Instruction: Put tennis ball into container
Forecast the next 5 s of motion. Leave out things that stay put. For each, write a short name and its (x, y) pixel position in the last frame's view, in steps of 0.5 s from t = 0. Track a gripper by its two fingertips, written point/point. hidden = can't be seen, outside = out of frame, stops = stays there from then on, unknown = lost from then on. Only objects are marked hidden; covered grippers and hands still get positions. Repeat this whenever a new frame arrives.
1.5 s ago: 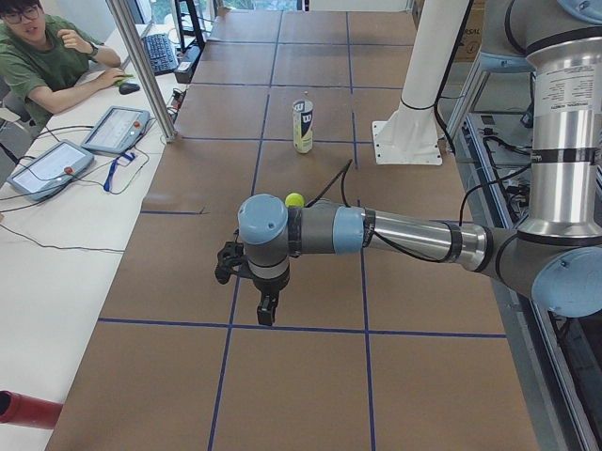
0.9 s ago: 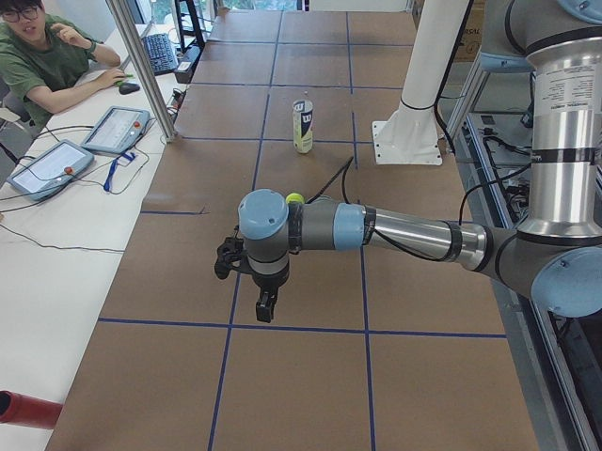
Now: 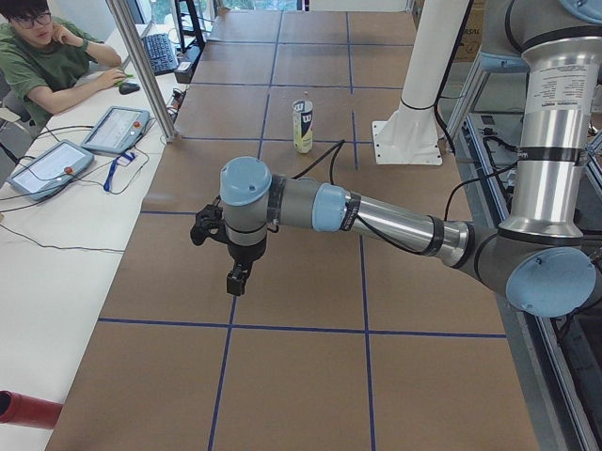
yellow tennis ball: hidden hidden (294, 203) (294, 203) (294, 203) (294, 203) (294, 203) (294, 203) (294, 202) (293, 193) (292, 159)
black robot gripper: (234, 294)/(242, 284) (247, 266)/(253, 255) (260, 237)/(264, 226) (276, 215)/(278, 204) (286, 206)/(289, 196) (290, 206)/(293, 196) (293, 208)/(295, 197) (296, 211)/(294, 200) (299, 212)/(293, 202) (297, 203)/(292, 192) (296, 168)/(291, 159)

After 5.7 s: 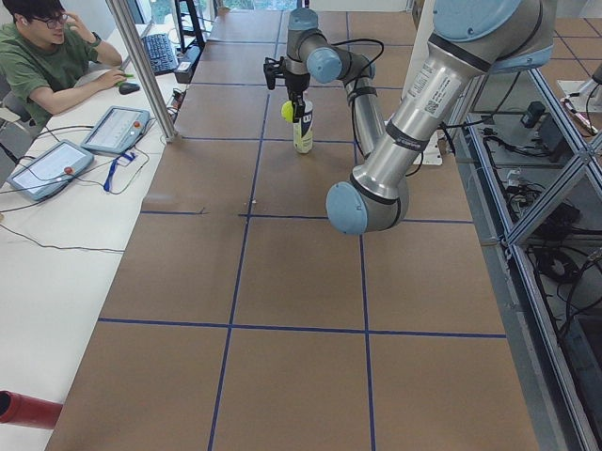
yellow tennis ball: (291, 111) (298, 95) (301, 101) (302, 109) stops
black robot gripper: (295, 121)/(290, 113) (303, 104)/(298, 96) (305, 103)/(299, 94) (307, 103)/(301, 94) (292, 121)/(289, 112) (271, 144)/(272, 135) (247, 201)/(251, 189) (245, 280)/(249, 263) (261, 327)/(264, 307) (267, 331)/(269, 311) (273, 336)/(275, 315)

